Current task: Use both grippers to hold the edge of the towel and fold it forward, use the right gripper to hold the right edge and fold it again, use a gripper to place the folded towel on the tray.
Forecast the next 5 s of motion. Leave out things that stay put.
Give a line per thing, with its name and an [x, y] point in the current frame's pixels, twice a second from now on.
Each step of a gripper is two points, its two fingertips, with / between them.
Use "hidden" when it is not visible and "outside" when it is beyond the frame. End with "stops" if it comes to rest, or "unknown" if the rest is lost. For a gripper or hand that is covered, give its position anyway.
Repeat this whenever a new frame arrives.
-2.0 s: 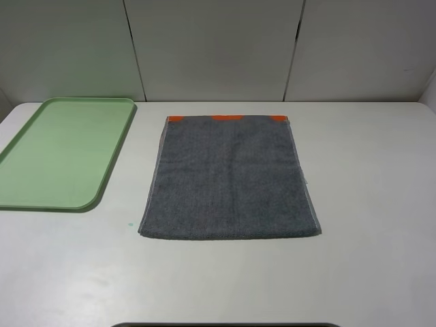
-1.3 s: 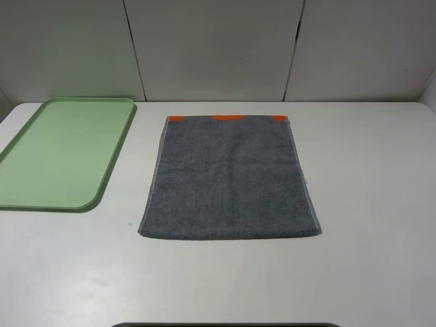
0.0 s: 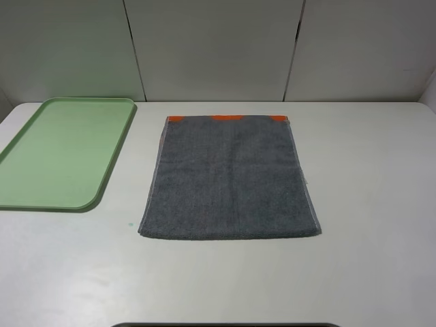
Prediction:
left gripper: outside outside [12, 221]/[0, 181] [29, 245]/[19, 192] [50, 264]/[43, 202] [85, 262]/[82, 205] [121, 260]/[121, 209] [140, 253]/[140, 205] [146, 259]/[147, 212] [150, 262]/[153, 215] [157, 250]/[158, 224]
right gripper: outside outside [364, 182]/[402, 163] [318, 212]/[345, 181] [283, 237]/[301, 196] [287, 245]/[297, 202] [290, 254]/[293, 208] [294, 262]/[292, 215] stops

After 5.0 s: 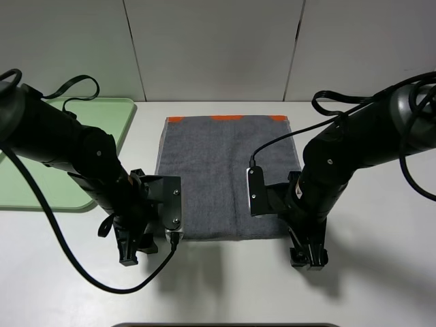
gray towel with orange pattern: [229, 178] [229, 181] [230, 183] [230, 185] [224, 191] [218, 199] [215, 210] [221, 216] [226, 219] [222, 215] [221, 213]
left gripper: [157, 250]/[158, 224] [158, 236]/[159, 224] [159, 230]/[159, 225] [157, 231]/[158, 226] [138, 238]/[138, 233] [117, 247]/[117, 241] [97, 257]/[97, 250] [108, 252]/[108, 246] [125, 228]/[125, 223] [130, 201]/[130, 196] [138, 192]/[138, 187]
right gripper: [294, 263]/[292, 218] [287, 244]/[286, 225] [284, 234]/[284, 229] [285, 236]/[285, 231] [293, 241]/[293, 235] [301, 242]/[302, 236] [310, 238]/[312, 231] [316, 242]/[318, 236] [309, 223]/[310, 217] [292, 189]/[294, 184] [283, 183]/[285, 178]

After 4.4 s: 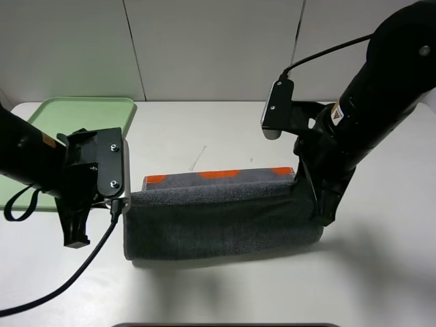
gray towel with orange pattern: [222, 216] [221, 213] [221, 210] stops
left gripper: [128, 203]/[128, 198] [137, 194]/[136, 189] [145, 184]/[144, 180] [148, 183]/[147, 179] [149, 188]/[144, 168] [150, 190]/[139, 154] [148, 161]/[129, 123] [113, 154]/[75, 111] outside outside outside
right gripper: [294, 191]/[296, 185] [285, 184]/[287, 179] [276, 178]/[277, 173] [274, 176]/[275, 171] [271, 173]/[284, 174] [267, 169]/[292, 176] [269, 159]/[295, 170] [272, 156]/[297, 168] [268, 167]/[292, 171] [264, 172]/[289, 172] [262, 173]/[287, 172]

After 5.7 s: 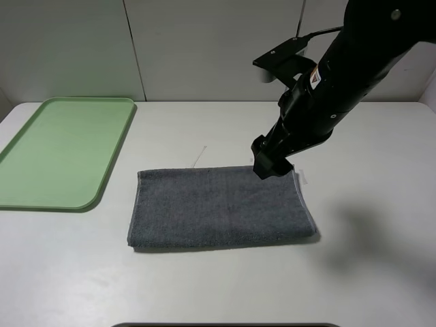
gray towel with orange pattern: [221, 207] [221, 207] [221, 207] [221, 207] [221, 207] [221, 207] [221, 207] [225, 206] [228, 206] [246, 196] [265, 185]
right gripper: [258, 176]/[284, 172] [251, 169]/[304, 149] [253, 177]/[309, 164] [269, 178]/[321, 173] [277, 191]/[326, 187] [275, 198]/[322, 191] [275, 200]/[319, 193] [281, 197]/[295, 193] [286, 196]/[291, 194] [299, 174]/[303, 173] [311, 153]/[315, 152]

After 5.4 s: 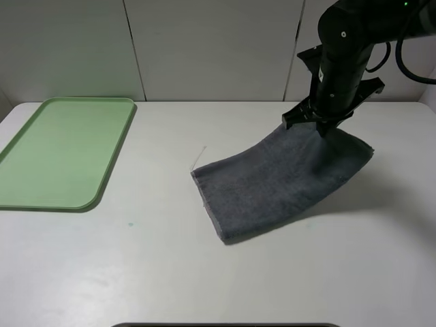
gray towel with orange pattern: [279, 177] [298, 167] [300, 168] [294, 171] [277, 176] [263, 179] [257, 180] stops
right gripper: [321, 136]/[325, 135] [330, 124]/[334, 123] [321, 134]/[325, 133] [305, 142]/[309, 141] [279, 149]/[283, 148] [262, 151]/[266, 150] [236, 145]/[253, 149] [201, 131]/[251, 143] [221, 143]/[272, 142] [255, 155]/[304, 139] [283, 159]/[333, 137]

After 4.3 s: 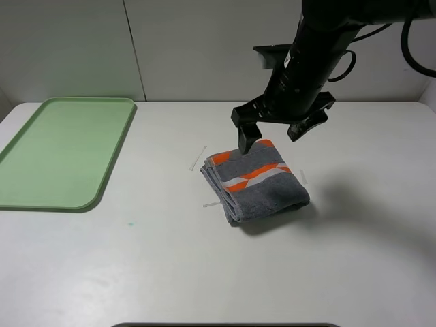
right gripper: [243, 153]/[292, 140] [269, 157]/[318, 136] [304, 162]/[355, 142] [341, 168]/[394, 150] outside outside outside outside outside outside outside

